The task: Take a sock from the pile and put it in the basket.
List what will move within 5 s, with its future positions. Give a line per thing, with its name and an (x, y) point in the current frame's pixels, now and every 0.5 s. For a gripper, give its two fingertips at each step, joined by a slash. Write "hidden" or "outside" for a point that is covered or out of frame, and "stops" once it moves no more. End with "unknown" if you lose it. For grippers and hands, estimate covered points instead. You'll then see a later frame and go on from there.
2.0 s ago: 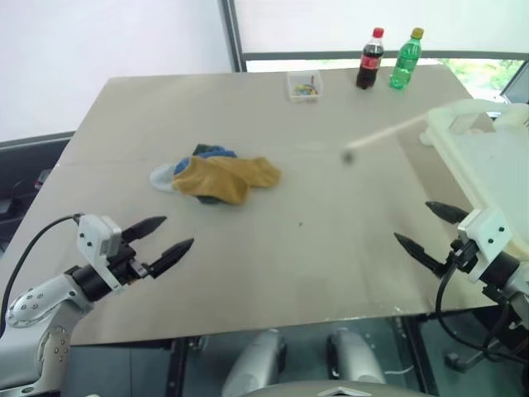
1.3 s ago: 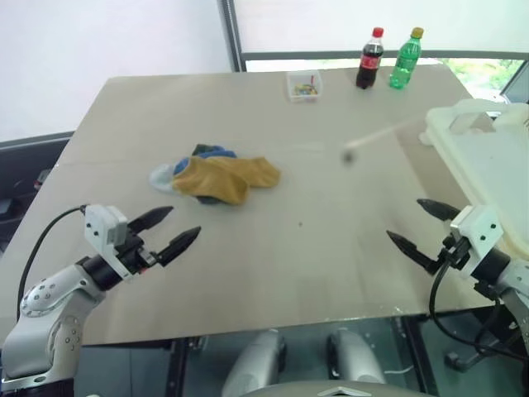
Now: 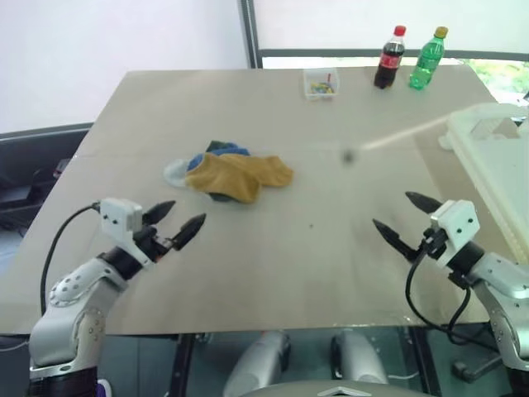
mustard yellow sock: (223, 178) (223, 178) (223, 178) (221, 179) (221, 179) (213, 191) (222, 231) (254, 247) (285, 254) (295, 256) (296, 257)
mustard yellow sock: (255, 170) (255, 170) (255, 170) (252, 170) (252, 170) (249, 170) stops
left gripper: (176, 201)/(207, 213) (183, 193)/(212, 194) (185, 190)/(212, 186) (184, 189)/(204, 176) (196, 182)/(202, 179) (181, 200)/(185, 198) (190, 246)/(194, 244) (215, 257)/(220, 254) (231, 253)/(237, 250) (239, 224)/(249, 224) (262, 234)/(269, 230)
right gripper: (405, 193)/(372, 218) (372, 189)/(343, 219) (360, 181)/(331, 213) (338, 166)/(310, 203) (334, 166)/(307, 204) (334, 166)/(307, 204) (329, 169)/(303, 205) (339, 174)/(312, 209) (357, 179)/(328, 212) (363, 191)/(335, 226) (375, 225)/(352, 266)

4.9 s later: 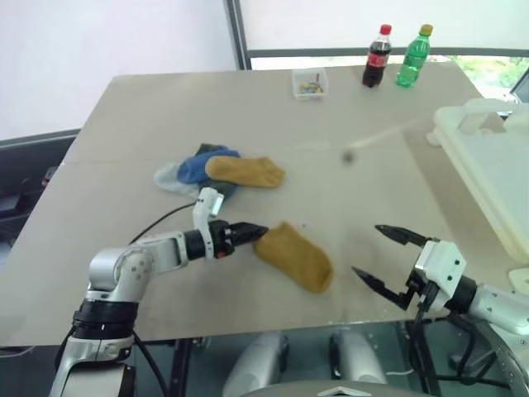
mustard yellow sock: (295, 256) (299, 260) (242, 213) (264, 224) (314, 238) (316, 239) (325, 238) (325, 242) (329, 248) (318, 249) (312, 249)
left gripper: (260, 232)/(269, 229) (267, 239)/(271, 236) (211, 201)/(215, 197) (271, 233)/(275, 229) (344, 242)/(348, 241) (293, 204)/(306, 212) (286, 228)/(298, 236) (290, 242)/(296, 245) (288, 242)/(298, 252) (259, 214)/(274, 225) (244, 184)/(262, 196)
right gripper: (374, 226)/(351, 266) (379, 222)/(354, 264) (370, 207)/(347, 246) (375, 206)/(351, 243) (384, 208)/(354, 243) (366, 212)/(341, 239) (355, 236)/(337, 250) (354, 239)/(345, 247) (359, 232)/(350, 253) (365, 207)/(350, 231) (369, 182)/(344, 214)

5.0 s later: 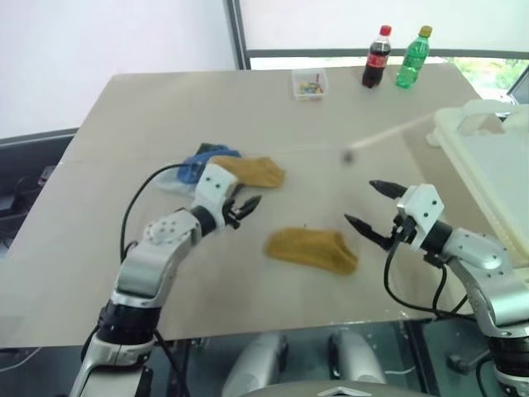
mustard yellow sock: (247, 170) (247, 170) (247, 170) (250, 171) (279, 189) (303, 201) (308, 203) (312, 202) (311, 218) (309, 241) (312, 240)
left gripper: (244, 184)/(262, 196) (262, 181)/(281, 194) (272, 176)/(288, 187) (280, 180)/(287, 184) (309, 202)/(313, 203) (313, 203)/(321, 208) (286, 191)/(299, 199) (282, 191)/(290, 196) (280, 212)/(284, 214) (275, 239)/(279, 241) (274, 230)/(285, 240)
right gripper: (369, 182)/(344, 214) (359, 183)/(335, 217) (370, 194)/(346, 231) (373, 195)/(349, 233) (376, 195)/(351, 233) (377, 193)/(351, 225) (366, 193)/(340, 214) (348, 200)/(335, 208) (343, 219)/(337, 224) (344, 238)/(337, 243) (344, 244)/(338, 250)

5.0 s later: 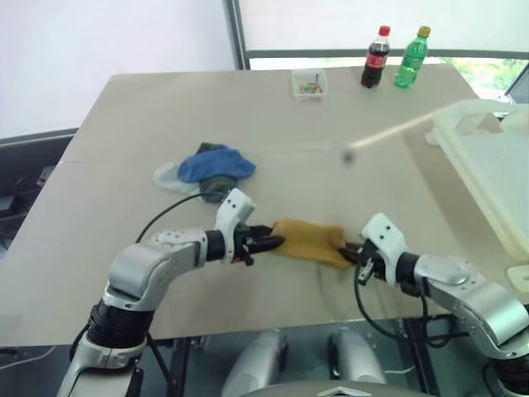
mustard yellow sock: (312, 247) (312, 246) (311, 245) (310, 245) (310, 245) (310, 245) (322, 244) (325, 245) stops
mustard yellow sock: (312, 240) (312, 241) (310, 239) (309, 240) (309, 241) (309, 241) (320, 239) (323, 240) stops
left gripper: (274, 230)/(285, 240) (257, 216)/(272, 233) (285, 228)/(293, 235) (288, 217)/(294, 218) (269, 213)/(276, 213) (269, 228)/(274, 226) (302, 236)/(306, 233) (333, 241)/(337, 239) (311, 220)/(317, 217) (313, 232)/(319, 230) (317, 231)/(326, 235)
right gripper: (344, 244)/(338, 250) (360, 220)/(345, 241) (337, 229)/(329, 238) (329, 230)/(324, 237) (331, 235)/(327, 240) (333, 240)/(329, 244) (333, 241)/(329, 244) (337, 243)/(334, 248) stops

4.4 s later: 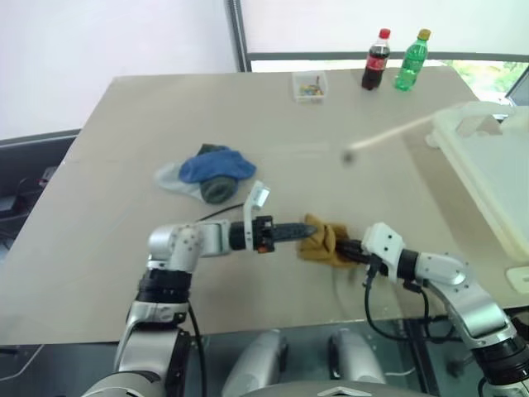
mustard yellow sock: (326, 245) (328, 246) (330, 247) (332, 247) (339, 248) (343, 249) (343, 250) (340, 251) stops
mustard yellow sock: (325, 241) (327, 242) (328, 243) (331, 244) (337, 246) (341, 247) (341, 248) (339, 248) stops
left gripper: (312, 232)/(317, 229) (316, 232)/(324, 234) (320, 231)/(331, 239) (326, 232)/(341, 246) (345, 237)/(359, 249) (349, 238)/(364, 252) (334, 235)/(345, 252) (313, 230)/(321, 249) (304, 226)/(312, 246) (298, 225)/(306, 244) (293, 218)/(304, 237)
right gripper: (338, 241)/(335, 249) (340, 243)/(336, 250) (341, 244)/(338, 252) (342, 245)/(339, 253) (349, 248)/(345, 257) (365, 233)/(362, 238) (360, 231)/(356, 235) (352, 227)/(343, 240) (360, 222)/(338, 248) (359, 232)/(334, 254) (347, 245)/(338, 252)

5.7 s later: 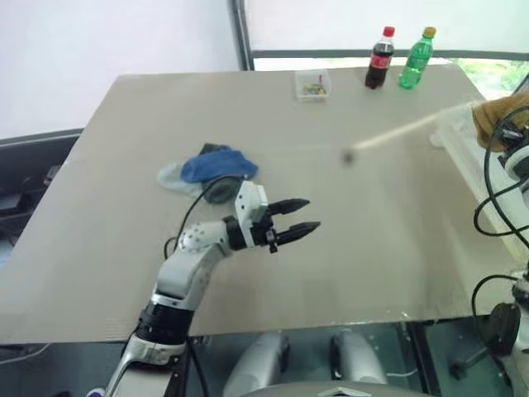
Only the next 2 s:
mustard yellow sock: (504, 122) (488, 142) (494, 159) stops
mustard yellow sock: (503, 121) (487, 141) (493, 157) stops
left gripper: (310, 201)/(321, 223) (309, 203)/(320, 223) (308, 203)/(319, 222) (287, 199)/(303, 220) (255, 195)/(279, 221)
right gripper: (504, 126)/(498, 131) (486, 141)/(481, 146) (494, 151)/(487, 156) (469, 162)/(450, 177) (421, 183)/(388, 209)

